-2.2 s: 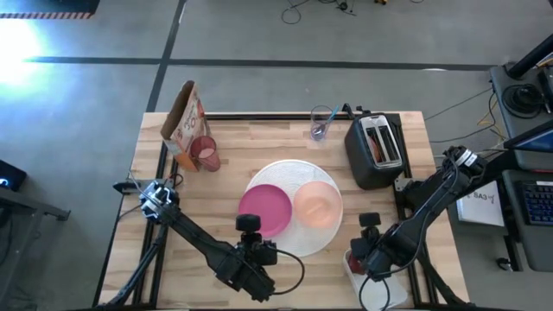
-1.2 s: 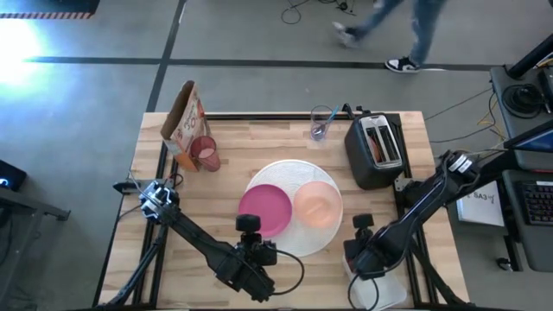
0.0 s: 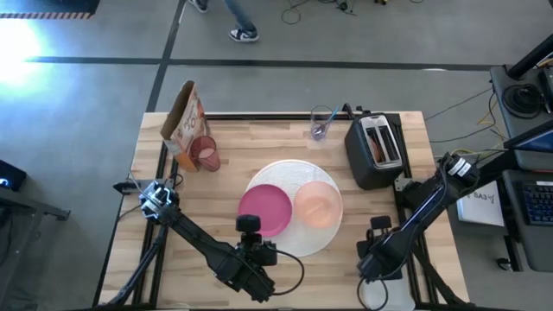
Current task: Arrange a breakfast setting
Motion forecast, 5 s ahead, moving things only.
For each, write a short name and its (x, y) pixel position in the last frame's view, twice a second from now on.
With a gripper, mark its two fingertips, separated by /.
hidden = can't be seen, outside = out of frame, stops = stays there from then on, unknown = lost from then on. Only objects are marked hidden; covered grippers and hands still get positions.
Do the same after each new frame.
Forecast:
robot's left gripper: (260, 237)/(261, 240) (261, 237)/(261, 240) (262, 239)/(262, 241) (262, 239)/(262, 241) (262, 238)/(262, 241) (262, 239)/(262, 241) (262, 239)/(262, 242) (261, 240)/(261, 243) (261, 241)/(261, 244) (259, 237)/(259, 240) (240, 215)/(240, 218)
robot's right gripper: (386, 252)/(386, 252) (396, 250)/(396, 250) (395, 249)/(395, 249) (393, 254)/(392, 252) (393, 259)/(392, 252) (395, 256)/(396, 248) (395, 262)/(396, 251) (398, 260)/(397, 248) (395, 257)/(394, 247) (392, 254)/(393, 243) (366, 231)/(369, 221)

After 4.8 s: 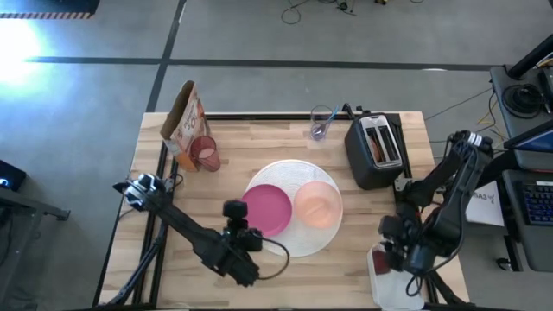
robot's left gripper: (246, 221)/(246, 224) (243, 232)/(243, 234) (256, 243)/(255, 246) (260, 249)/(260, 251) (251, 249)/(251, 252) (239, 224)/(239, 227) (231, 217)/(230, 220) (229, 210)/(229, 212) (207, 179)/(207, 181) (209, 176)/(210, 178) (208, 164)/(209, 167)
robot's right gripper: (380, 243)/(382, 233) (359, 221)/(363, 212) (354, 226)/(358, 217) (349, 215)/(354, 206) (354, 197)/(358, 188) (349, 213)/(350, 202) (349, 205)/(348, 194) (347, 191)/(349, 181) stops

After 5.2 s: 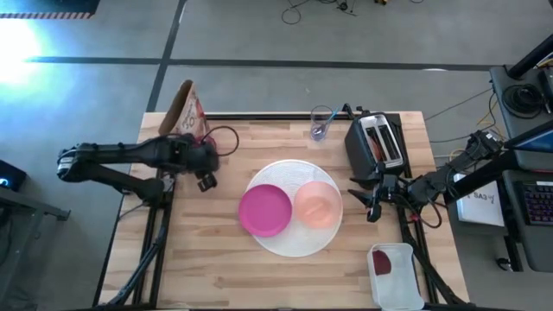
translucent red cup: (206, 153) (206, 153) (206, 153) (207, 153) (216, 152) (234, 154) (252, 160) (270, 166) (273, 167) stops
robot's left gripper: (208, 160)/(210, 165) (208, 159)/(212, 166) (209, 154)/(213, 160) (213, 159)/(213, 160) (219, 163)/(219, 163) (242, 157)/(242, 157) (262, 163)/(262, 163) (268, 174)/(268, 174) (271, 173)/(271, 173) (271, 172)/(271, 173) (275, 170)/(274, 173)

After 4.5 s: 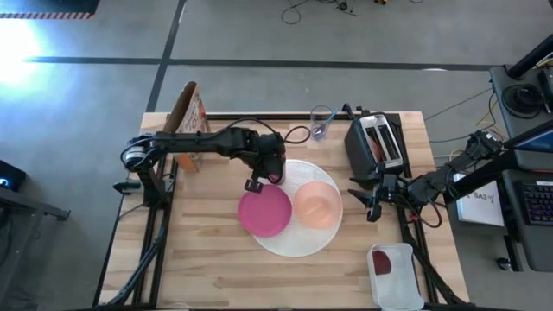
robot's left gripper: (271, 172)/(271, 173) (275, 170)/(274, 173) (275, 168)/(273, 172) (260, 167)/(261, 172) (225, 172)/(232, 182) (206, 171)/(219, 177) (194, 174)/(208, 175) (181, 172)/(195, 172) (175, 160)/(189, 160) (178, 150)/(191, 150) (185, 143)/(197, 142)

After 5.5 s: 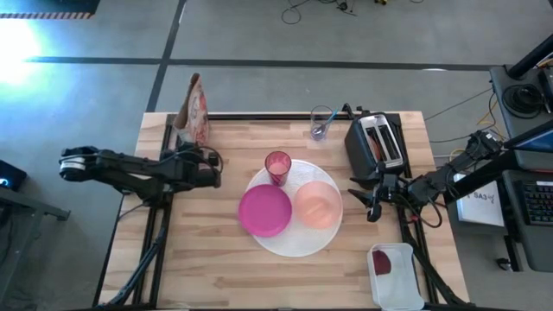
orange cereal box: (193, 121) (207, 109) (218, 115) (228, 131) (242, 162) (255, 192) (257, 209) (260, 221) (267, 224) (270, 227) (271, 224)
robot's left gripper: (197, 143)/(197, 143) (206, 130)/(206, 130) (219, 132)/(219, 132) (213, 151)/(213, 151) (217, 177)/(217, 177) (233, 211)/(233, 211) (235, 225)/(235, 225) (245, 223)/(245, 223) (256, 225)/(256, 225) (260, 222)/(260, 222) (262, 215)/(262, 215)

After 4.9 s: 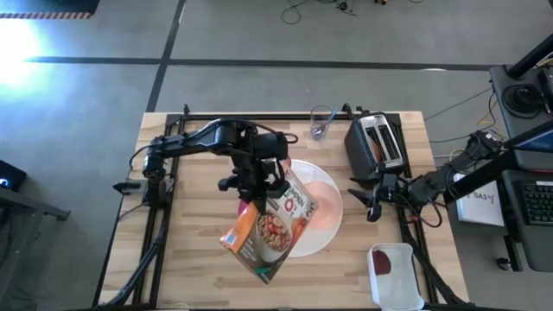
orange cereal box: (271, 224) (272, 225) (276, 229) (280, 232) (285, 234) (293, 234) (295, 234) stops
robot's left gripper: (262, 215)/(262, 215) (263, 217)/(263, 217) (266, 219)/(266, 219) (272, 220)/(272, 220) (278, 220)/(278, 220) (284, 217)/(284, 217) (290, 213)/(290, 213) stops

